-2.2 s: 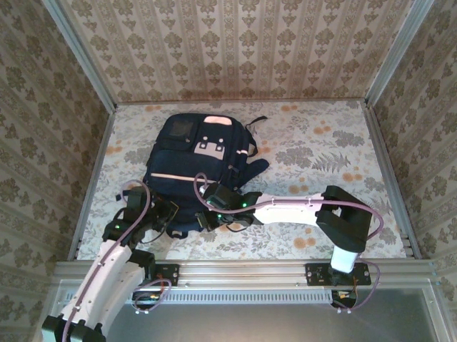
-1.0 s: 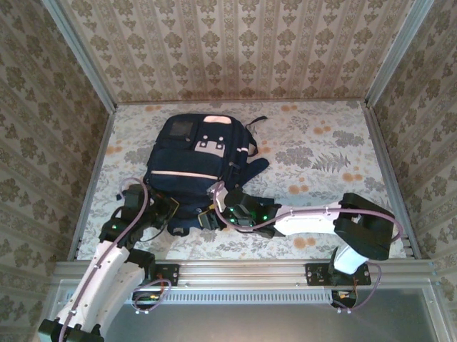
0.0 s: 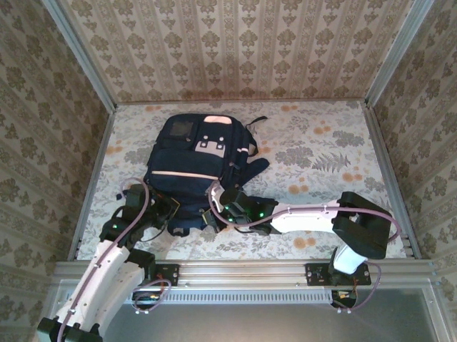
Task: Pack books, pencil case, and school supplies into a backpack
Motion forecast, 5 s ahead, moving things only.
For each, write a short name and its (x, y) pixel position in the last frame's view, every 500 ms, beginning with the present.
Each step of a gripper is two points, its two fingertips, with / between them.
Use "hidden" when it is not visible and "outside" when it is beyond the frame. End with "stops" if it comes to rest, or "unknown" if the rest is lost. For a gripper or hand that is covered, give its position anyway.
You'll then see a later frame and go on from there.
navy backpack: (198, 166) (198, 166) (198, 166) (199, 166) (211, 170) (232, 180) (235, 182) stops
left gripper: (178, 203)/(173, 213) (178, 204)/(173, 214) (177, 204)/(172, 214) (178, 202)/(173, 212) (186, 188)/(182, 197) (189, 184)/(187, 193) (190, 178)/(188, 187) (185, 169)/(167, 167) (176, 165)/(149, 164) (164, 163)/(129, 165) (166, 162)/(130, 163)
right gripper: (206, 222)/(203, 214) (214, 218)/(211, 211) (230, 206)/(227, 198) (240, 198)/(238, 190) (258, 190)/(258, 182) (283, 197)/(283, 188) (280, 197)/(281, 188) (285, 169)/(307, 163) (297, 165)/(328, 163) (313, 168)/(348, 173) (305, 158)/(342, 159)

